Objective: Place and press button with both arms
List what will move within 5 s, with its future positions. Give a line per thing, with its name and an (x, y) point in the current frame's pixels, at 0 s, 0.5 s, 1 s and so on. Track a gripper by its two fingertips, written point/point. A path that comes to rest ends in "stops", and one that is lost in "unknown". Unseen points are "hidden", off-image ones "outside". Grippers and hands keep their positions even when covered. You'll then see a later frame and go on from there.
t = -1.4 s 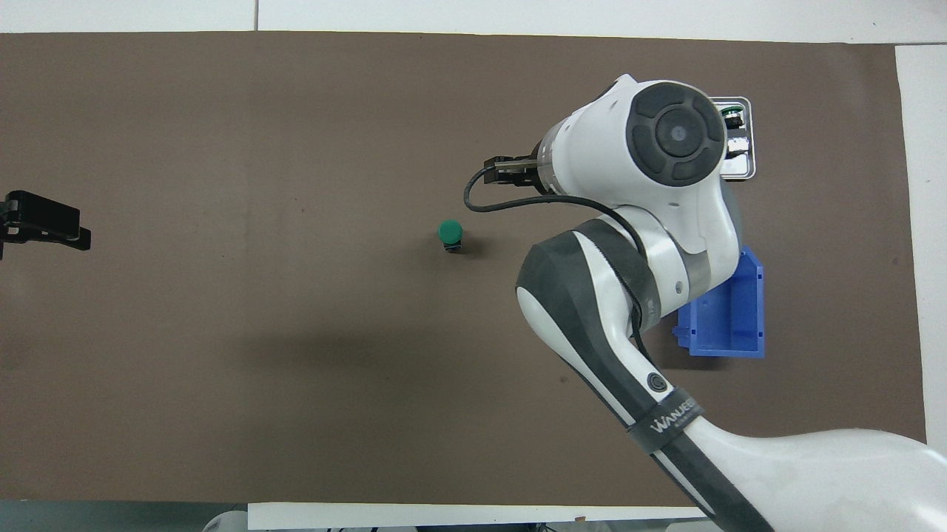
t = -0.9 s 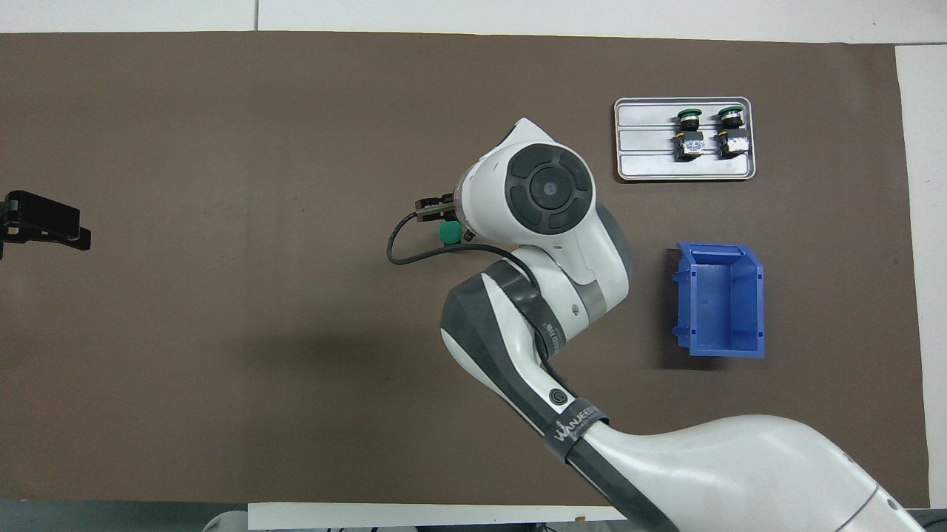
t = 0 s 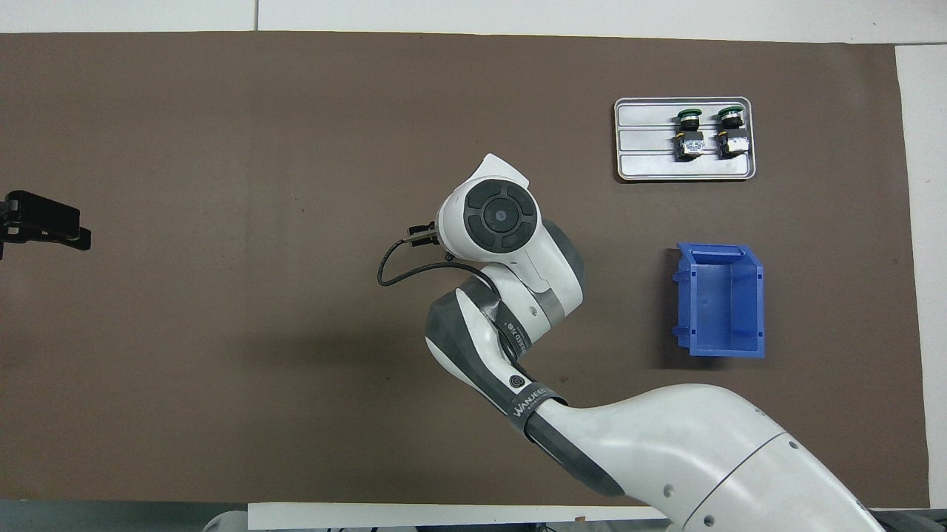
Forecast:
green push button: hidden hidden hidden hidden hidden (766, 259) (773, 286) (755, 273) (731, 274) (715, 284) (711, 295)
robot's right gripper: (475, 226)/(428, 235) (474, 224)/(438, 231) (466, 226)/(445, 229) (537, 189)/(514, 190) (686, 204)/(659, 198) (801, 254)/(775, 243) (784, 297)/(760, 285) (771, 269)/(748, 257) (734, 270)/(714, 258) (729, 285)/(709, 273) (738, 291)/(701, 269)

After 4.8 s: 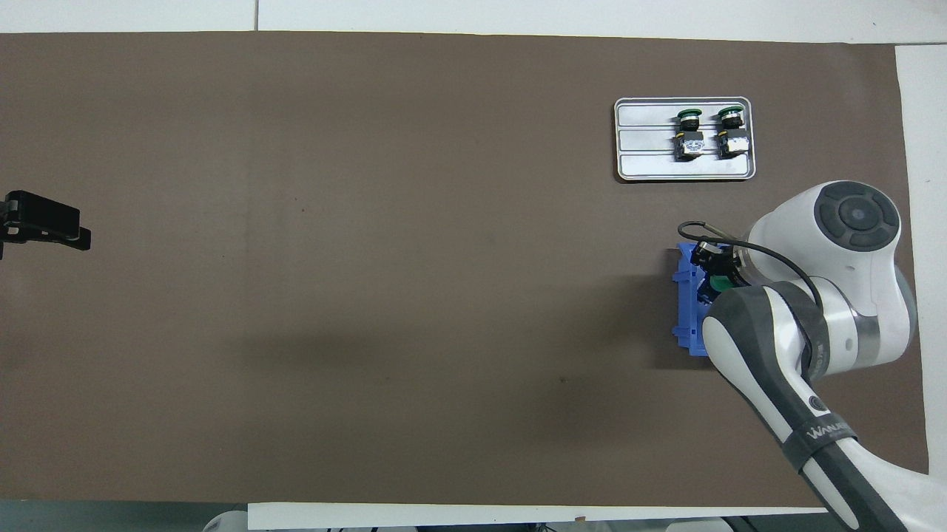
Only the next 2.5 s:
green push button: (715, 288) (708, 301) (702, 314) stops
robot's right gripper: (728, 287)/(708, 275) (746, 293)/(699, 265) (760, 287)/(706, 258) (795, 252)/(729, 233) (821, 238)/(747, 221) (878, 253)/(801, 236)

